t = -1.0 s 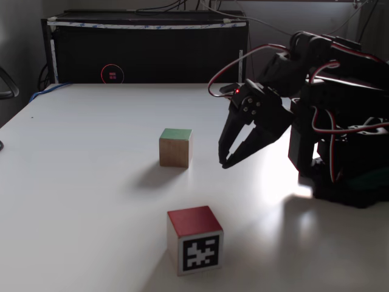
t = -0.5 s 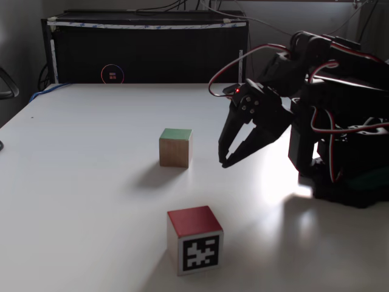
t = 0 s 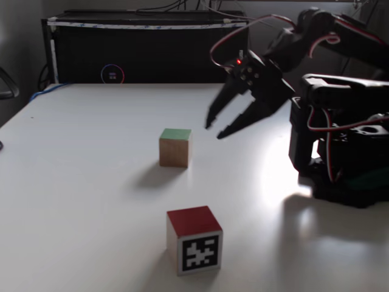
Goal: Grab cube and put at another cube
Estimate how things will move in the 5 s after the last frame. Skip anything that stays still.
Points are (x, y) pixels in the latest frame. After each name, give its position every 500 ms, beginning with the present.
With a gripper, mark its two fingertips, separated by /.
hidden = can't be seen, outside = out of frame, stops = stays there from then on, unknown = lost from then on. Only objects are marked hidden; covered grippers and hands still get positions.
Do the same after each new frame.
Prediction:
wooden cube with green top: (176, 147) (176, 147) (176, 147) (176, 147) (176, 147) (174, 144) (184, 123) (196, 146) (209, 169) (212, 191) (200, 185)
gripper: (218, 141)/(211, 136) (218, 132)/(181, 118) (210, 121)/(167, 114) (198, 137)/(154, 134) (194, 156)/(152, 156) (187, 156)/(161, 155) (195, 138)/(166, 131) (213, 150)/(178, 148) (229, 176)/(191, 179) (235, 204)/(196, 211) (222, 196)/(181, 201)

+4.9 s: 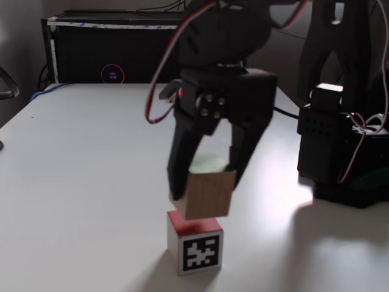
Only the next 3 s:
wooden cube with green top: (202, 185) (195, 186) (197, 194) (197, 197) stops
gripper: (227, 198)/(186, 205) (217, 197)/(176, 203) (221, 205)/(181, 213) (226, 208)/(173, 221) (238, 168)/(164, 178) (228, 65)/(186, 22) (219, 149)/(204, 138)

